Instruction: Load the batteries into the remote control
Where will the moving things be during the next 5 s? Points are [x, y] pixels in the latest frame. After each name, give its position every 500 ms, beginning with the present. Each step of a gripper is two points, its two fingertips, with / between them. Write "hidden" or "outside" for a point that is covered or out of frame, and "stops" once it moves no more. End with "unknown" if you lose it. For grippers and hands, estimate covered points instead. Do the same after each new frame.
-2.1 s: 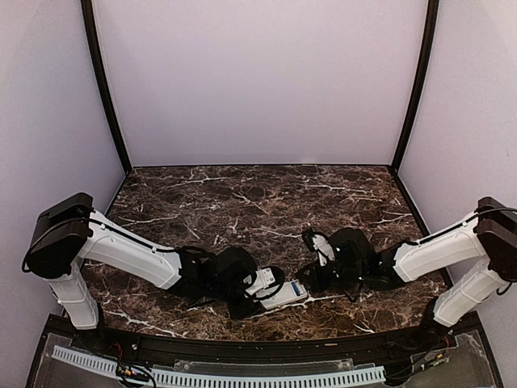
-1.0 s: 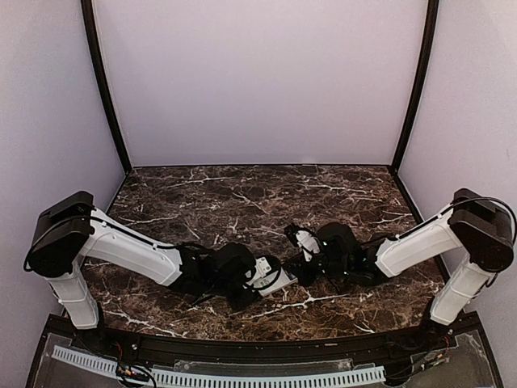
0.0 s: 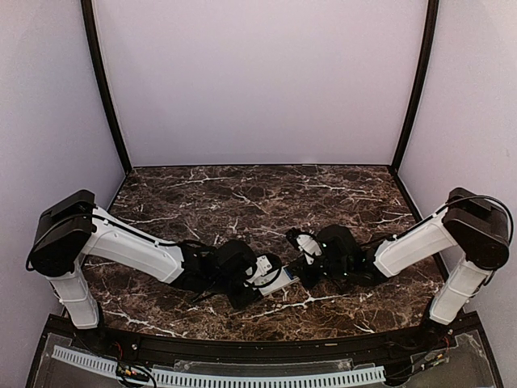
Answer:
robot's right gripper: [288, 268]/[289, 267] [289, 270]/[293, 266] [286, 245]/[290, 242] [287, 258]/[290, 256] [288, 260]/[290, 259] [290, 263]/[290, 263] [294, 267]/[294, 267] [295, 263]/[295, 263] [296, 272]/[296, 272] [314, 243]/[321, 242] [331, 265]/[340, 263]

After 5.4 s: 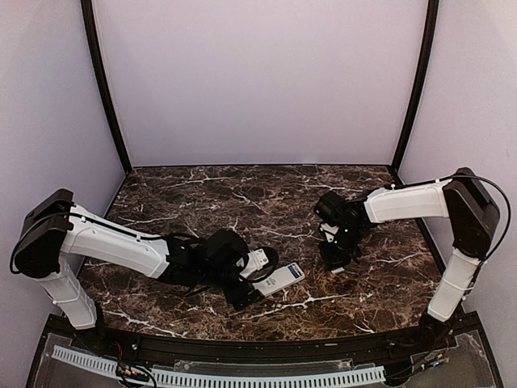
white battery cover: [335, 264] [321, 264] [275, 275] [264, 285] [262, 288] [262, 288] [272, 266] [277, 259] [276, 259] [277, 235] [279, 189]
robot's left gripper: [249, 270]/[263, 298] [250, 253]/[257, 287] [258, 267]/[249, 302] [260, 270]/[252, 295] [261, 275]/[257, 289] [258, 286]/[256, 290] [264, 267]/[264, 272] [270, 253]/[270, 257] [269, 256]/[269, 260] [269, 247]/[269, 263] [252, 201]/[260, 227]
robot's right gripper: [330, 268]/[330, 268] [317, 269]/[317, 269] [278, 283]/[278, 283] [270, 294]/[270, 294] [265, 293]/[265, 293] [266, 294]/[266, 293] [285, 257]/[287, 241] [283, 251]/[284, 231] [280, 261]/[279, 255] [279, 259]/[279, 256] [288, 183]/[289, 180]

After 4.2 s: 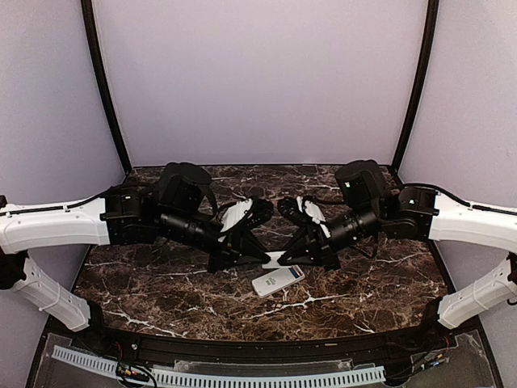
white battery cover: [275, 259] [278, 213] [280, 167] [281, 149] [280, 151] [279, 156] [282, 171] [287, 196] [288, 203] [293, 216] [302, 237]
robot's left gripper: [268, 256]/[269, 260] [260, 225]/[264, 258] [259, 177]/[266, 196] [276, 162]/[279, 171] [276, 154]/[276, 157] [277, 157]/[277, 157] [280, 171]/[280, 172] [285, 201]/[285, 202] [286, 206]/[286, 207] [286, 207]/[286, 208] [293, 206]/[294, 206]
robot's right gripper: [279, 260]/[279, 257] [283, 238]/[283, 235] [287, 157]/[287, 155] [286, 151]/[286, 149] [285, 154]/[285, 151] [284, 158]/[284, 155] [293, 178]/[295, 150] [295, 202]/[293, 189] [292, 203]/[291, 201] [292, 208]/[290, 202] [304, 199]/[310, 190]

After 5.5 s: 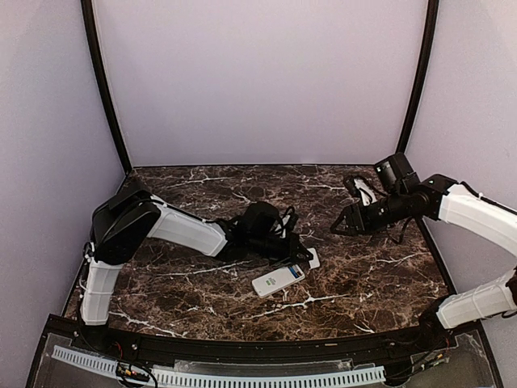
white battery cover: [312, 258] [314, 251] [316, 244] [318, 237] [319, 239] [319, 241] [320, 242] [320, 242] [321, 242] [324, 244] [324, 247]
robot's left gripper: [311, 258]/[311, 257] [310, 255]/[310, 255] [310, 254]/[311, 253] [316, 237]/[317, 237] [316, 239]/[316, 239] [316, 239]/[317, 239] [316, 239]/[317, 239] [316, 239]/[319, 237] [301, 250]/[312, 246] [272, 243]/[293, 266] [250, 270]/[266, 297]
robot's right gripper: [332, 230]/[346, 230] [326, 255]/[338, 256] [325, 230]/[332, 199] [327, 258]/[320, 219] [320, 254]/[313, 224] [318, 253]/[313, 230] [318, 251]/[313, 230] [318, 251]/[313, 231] [319, 251]/[314, 230] [321, 253]/[316, 232] [323, 254]/[317, 234]

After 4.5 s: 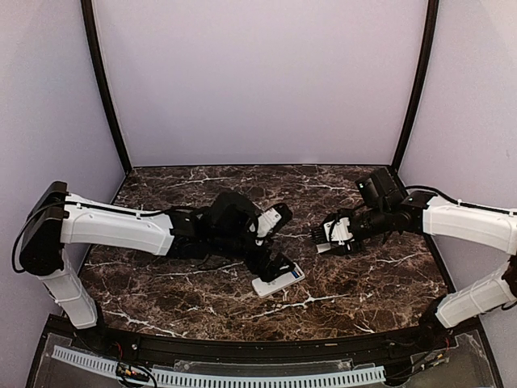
white battery cover: [324, 244] [324, 248] [323, 257] [315, 267] [303, 274] stops
robot's left gripper: [272, 243]/[293, 266] [250, 270]/[266, 297] [259, 276]/[267, 295] [259, 280]/[263, 299] [250, 280]/[255, 307] [243, 277]/[249, 304] [240, 276]/[246, 304] [238, 264]/[246, 292] stops
robot's right gripper: [321, 253]/[316, 232] [323, 254]/[317, 234] [323, 256]/[318, 236] [314, 281]/[307, 262] [304, 286]/[298, 269] stops

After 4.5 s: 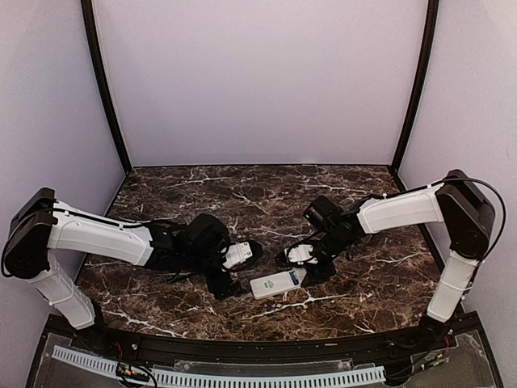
robot's left gripper: [237, 263]/[246, 291] [237, 265]/[246, 293] [237, 264]/[247, 292] [235, 254]/[254, 271] [219, 277]/[236, 282] [229, 289]/[242, 293] [237, 290]/[247, 294] stops
robot's right gripper: [303, 286]/[297, 268] [302, 287]/[296, 266] [298, 269]/[293, 238] [296, 183]/[308, 175] [313, 242]/[323, 242] [306, 266]/[312, 266] [304, 272]/[311, 272] [300, 274]/[307, 274] [295, 276]/[303, 275] stops

